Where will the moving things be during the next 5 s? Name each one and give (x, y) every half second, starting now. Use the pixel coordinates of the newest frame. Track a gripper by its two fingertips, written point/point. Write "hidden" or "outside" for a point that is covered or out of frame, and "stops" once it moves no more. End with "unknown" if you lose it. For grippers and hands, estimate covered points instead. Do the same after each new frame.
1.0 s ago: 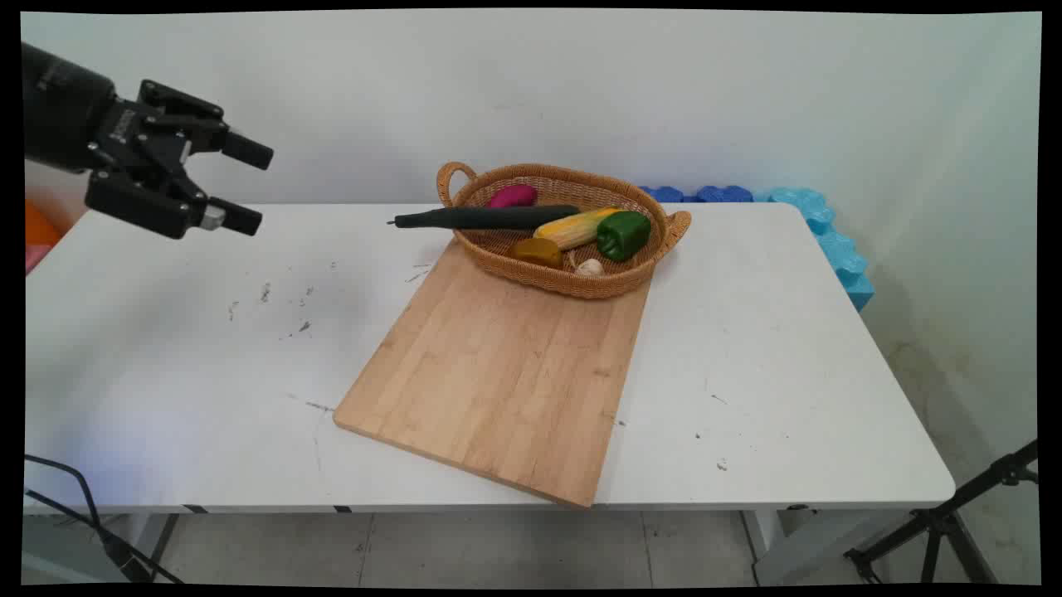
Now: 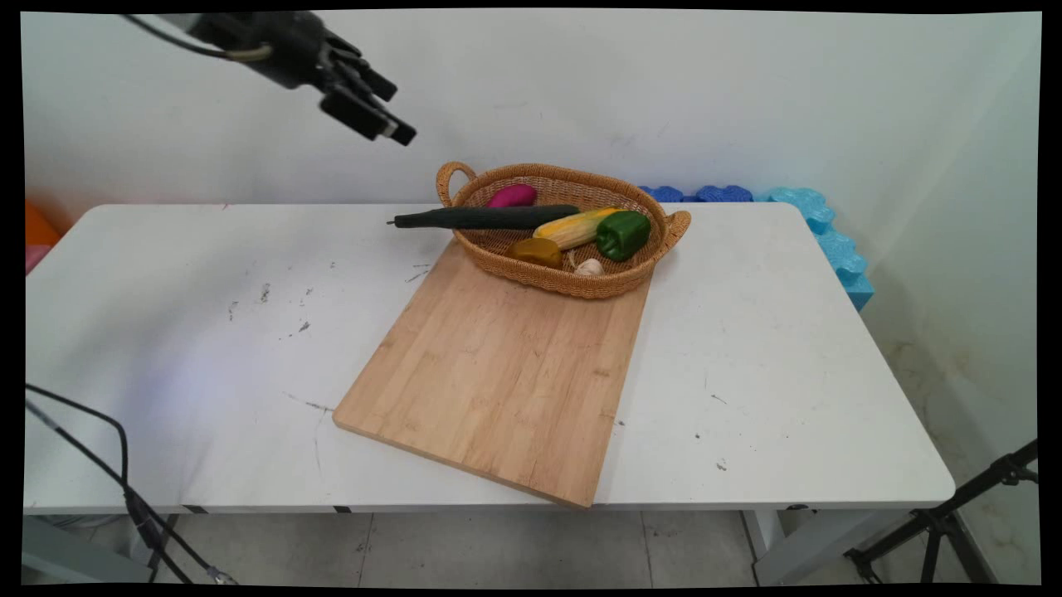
dark green cucumber: (488, 217) (488, 217) (488, 217) (488, 217) (489, 217) (490, 207) (482, 196) (457, 200) (435, 227) (441, 289) (466, 320)
black robot gripper: (393, 93)/(412, 138) (438, 143)/(454, 166) (471, 179)/(481, 195) (489, 201)/(496, 217) (494, 209)/(499, 224) (493, 200)/(496, 213) (481, 188)/(483, 200) (456, 190)/(453, 204) (436, 217)/(426, 232) (443, 279)/(433, 296) (468, 308)/(460, 327)

